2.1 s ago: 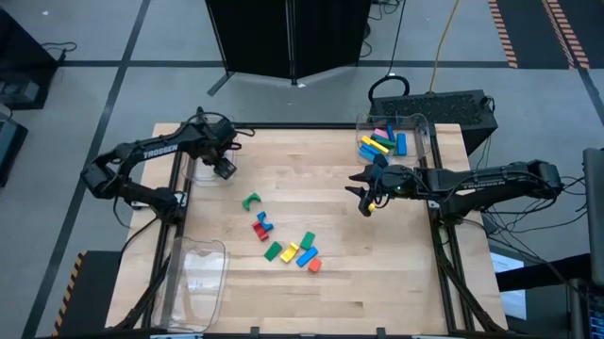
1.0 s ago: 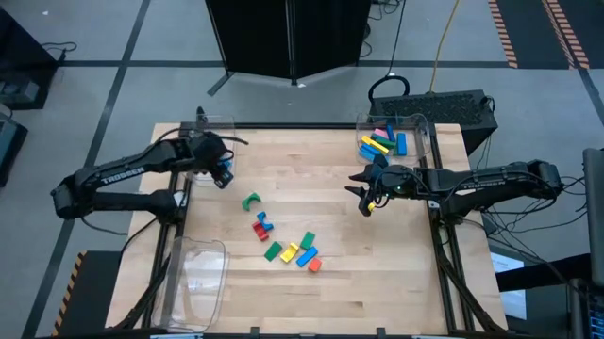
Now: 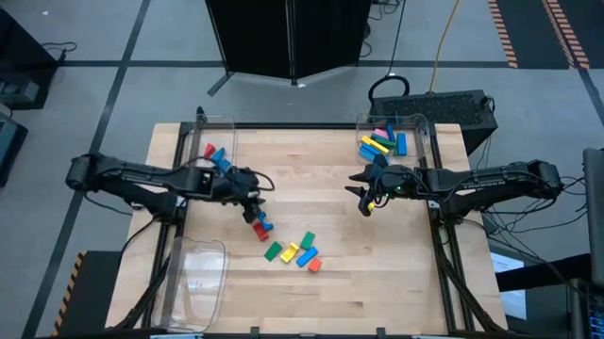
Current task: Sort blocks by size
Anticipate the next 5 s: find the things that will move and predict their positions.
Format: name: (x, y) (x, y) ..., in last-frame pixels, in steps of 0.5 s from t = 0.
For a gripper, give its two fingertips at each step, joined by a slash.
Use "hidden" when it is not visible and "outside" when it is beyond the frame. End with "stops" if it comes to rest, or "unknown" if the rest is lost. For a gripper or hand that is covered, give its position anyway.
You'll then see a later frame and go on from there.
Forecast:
robot's left gripper: (259, 190)/(265, 200) (277, 211)/(283, 221) (291, 225)/(298, 234) (303, 238)/(309, 249) (302, 238)/(309, 248) (290, 223)/(298, 233) (295, 218)/(295, 230) (306, 219)/(300, 230) (309, 222)/(301, 232) stops

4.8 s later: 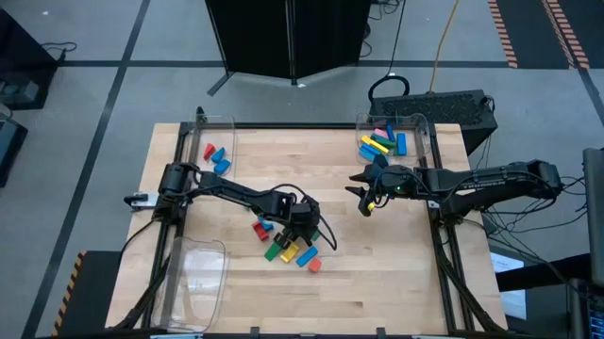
green block: (312, 237) (312, 235) (310, 228) hidden (243, 137) (236, 142) (223, 150) (215, 158) (210, 165) stops
robot's left gripper: (309, 223)/(302, 233) (310, 224)/(304, 235) (308, 221)/(306, 227) (295, 197)/(295, 204) (255, 147)/(258, 154) (221, 145)/(226, 150) (209, 156)/(215, 160) (204, 158)/(210, 161) (203, 157)/(212, 162) (202, 153)/(212, 160) (218, 159)/(225, 168)

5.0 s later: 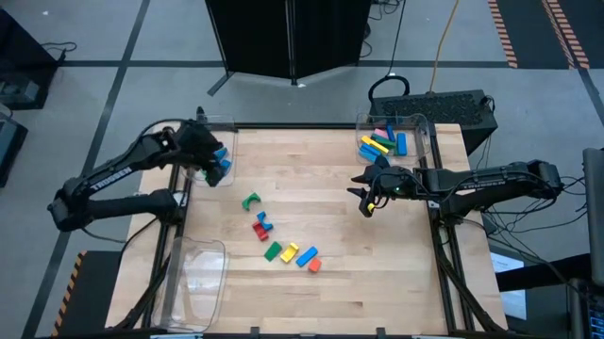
robot's left gripper: (218, 159)/(225, 168) (238, 174)/(243, 185) (247, 199)/(254, 210) (265, 231)/(273, 241) (270, 237)/(278, 247) (270, 239)/(278, 249) (275, 241)/(283, 251) (275, 240)/(283, 250) (275, 240)/(283, 251) (274, 243)/(282, 253) (272, 238)/(276, 243)
robot's right gripper: (348, 189)/(351, 181) (348, 189)/(351, 181) (348, 188)/(351, 180) (348, 175)/(352, 167) stops

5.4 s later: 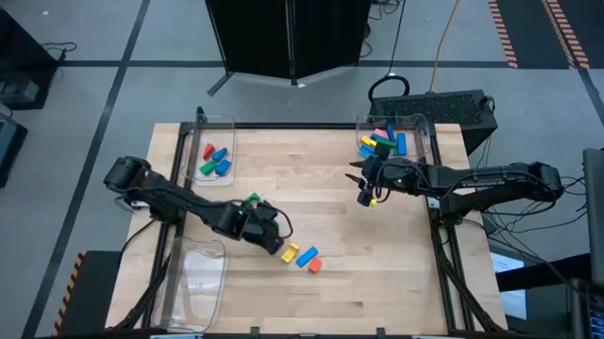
robot's left gripper: (272, 223)/(276, 228) (250, 187)/(255, 191) (231, 164)/(237, 167) (218, 149)/(224, 152) (214, 148)/(220, 150) (205, 157)/(211, 159) (207, 160)/(215, 163) (206, 157)/(215, 160) (215, 155)/(223, 160) (236, 168)/(242, 175) (264, 200)/(266, 210)
robot's right gripper: (346, 174)/(350, 165) (345, 173)/(349, 164) (347, 167)/(351, 158) (347, 165)/(351, 156) (347, 166)/(351, 157) (341, 168)/(345, 159) (340, 167)/(344, 158) (340, 167)/(344, 159) (340, 167)/(344, 158) (339, 171)/(342, 162) (337, 194)/(338, 185)

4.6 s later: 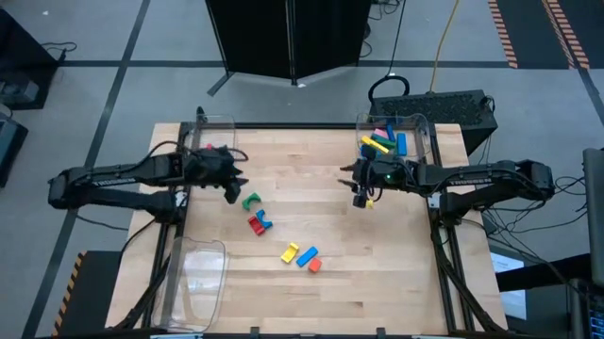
yellow arch block: (290, 252) (290, 252) (290, 253) (289, 254) (289, 256) hidden hidden hidden hidden (268, 260) (267, 260)
robot's left gripper: (243, 173)/(248, 180) (269, 208)/(272, 218) (290, 229)/(291, 240) (299, 233)/(301, 243) (304, 238)/(307, 249) (309, 246)/(313, 256) (309, 246)/(313, 256) (308, 248)/(311, 258) (305, 253)/(308, 263) (302, 252)/(303, 255) (306, 245)/(307, 248)
robot's right gripper: (338, 178)/(340, 169) (337, 198)/(337, 189) (336, 212)/(335, 205) (332, 221)/(331, 215) (333, 232)/(332, 225) (337, 222)/(339, 216) (337, 225)/(339, 218) (337, 229)/(339, 223) (337, 231)/(339, 225) (326, 237)/(327, 230) (318, 245)/(319, 238)

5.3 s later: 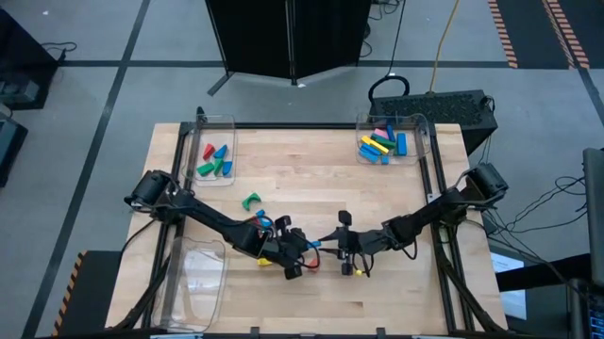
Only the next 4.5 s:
long blue block: (310, 246) (314, 248) (317, 250) (329, 228) (341, 206) (363, 179) (383, 156) hidden hidden hidden
robot's left gripper: (307, 245)/(307, 248) (311, 248)/(311, 251) (314, 250)/(314, 253) (314, 244)/(315, 251) (299, 232)/(303, 245) (295, 233)/(299, 246) (303, 241)/(305, 255) (303, 241)/(304, 254) (304, 236)/(305, 249) (302, 233)/(305, 246)
robot's right gripper: (318, 248)/(318, 241) (319, 253)/(318, 242) (319, 252)/(318, 245) (318, 246)/(318, 243) (336, 218)/(338, 215) (374, 173)/(376, 171) (395, 143)/(398, 141) (393, 133)/(396, 132) (391, 135)/(396, 133) (381, 136)/(388, 132)

